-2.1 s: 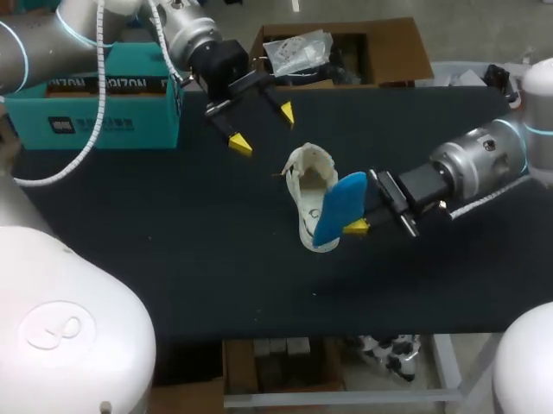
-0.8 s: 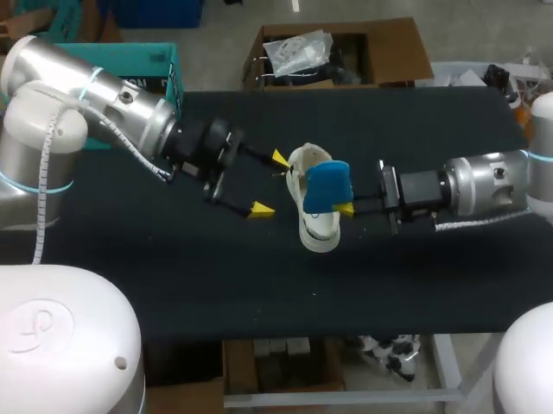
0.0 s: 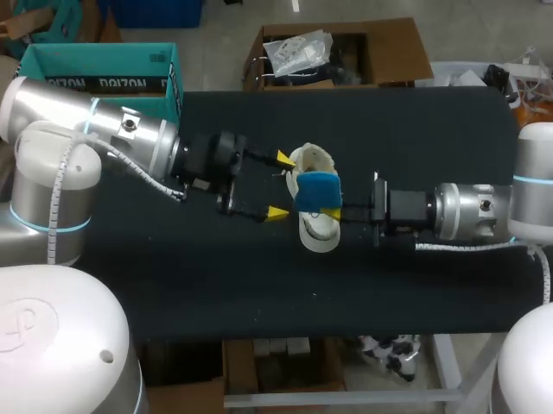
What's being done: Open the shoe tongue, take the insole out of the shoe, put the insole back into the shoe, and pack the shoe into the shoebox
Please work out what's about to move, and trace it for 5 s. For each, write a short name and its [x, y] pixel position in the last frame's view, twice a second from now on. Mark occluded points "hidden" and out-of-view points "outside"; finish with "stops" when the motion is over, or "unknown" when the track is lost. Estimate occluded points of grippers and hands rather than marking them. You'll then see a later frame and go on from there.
robot's left gripper: [283, 185] [287, 195] [297, 191] [304, 193] [307, 192] [305, 198] [306, 194] [310, 193] stops

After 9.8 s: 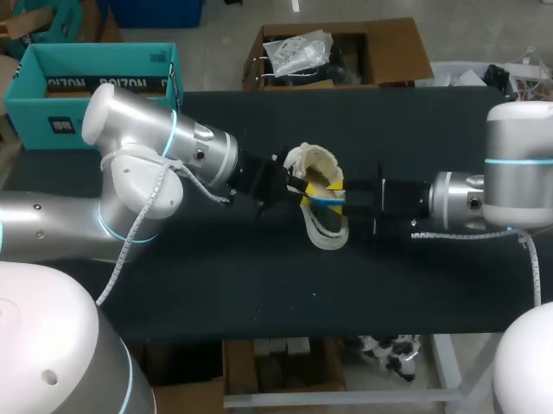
robot's left gripper: [310, 194] [310, 192] [311, 191] [314, 193] [313, 196] [314, 195] [314, 195] [312, 194] [308, 185] [285, 171] [265, 168]
robot's right gripper: [333, 199] [336, 202] [332, 200] [336, 200] [337, 202] [339, 205] [336, 204] [332, 205] [340, 215] [333, 223] [334, 219]

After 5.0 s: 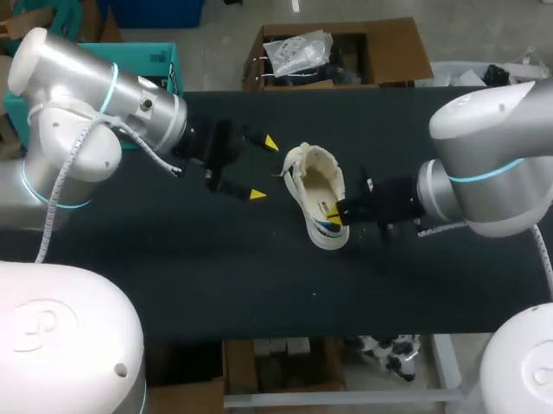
white and black sneaker: [317, 195] [317, 195] [316, 195] [317, 195] [317, 195] [317, 195] [317, 195] [317, 195] [317, 195] [316, 193] [309, 183]
blue and cream insole: [322, 201] [322, 201] [322, 202] [322, 202] [322, 202] [322, 202] [322, 202] [322, 202] [322, 202] [321, 200] [312, 190]
robot's left gripper: [265, 168] [256, 132] [255, 120] [255, 128] [256, 132] [258, 132] [268, 135] [281, 162] [291, 176] [301, 181] [307, 182]
robot's right gripper: [334, 219] [319, 211] [315, 220] [324, 218] [325, 225] [329, 216] [350, 204] [379, 199] [417, 193] [422, 203] [423, 205]

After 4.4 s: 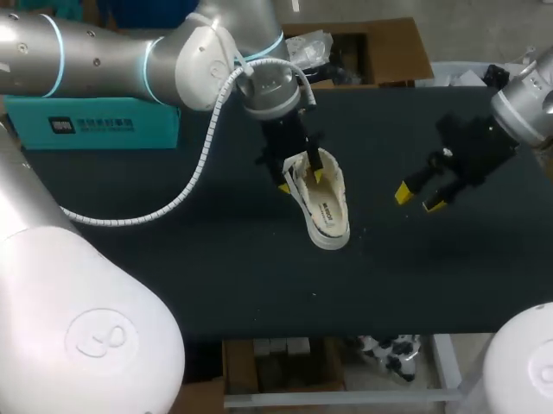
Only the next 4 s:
white and black sneaker: [317, 195] [310, 185] [303, 176] [297, 156] [295, 97] [215, 65] [136, 34] [103, 52] [103, 82]
blue and cream insole: [322, 202] [314, 192] [306, 182] [297, 162] [289, 103] [207, 72] [125, 41] [93, 57] [93, 86]
robot's left gripper: [300, 180] [306, 181] [299, 170] [288, 134] [280, 72] [216, 18] [120, 2] [84, 22] [88, 55]
robot's right gripper: [419, 201] [423, 205] [426, 202] [439, 195] [446, 192] stops

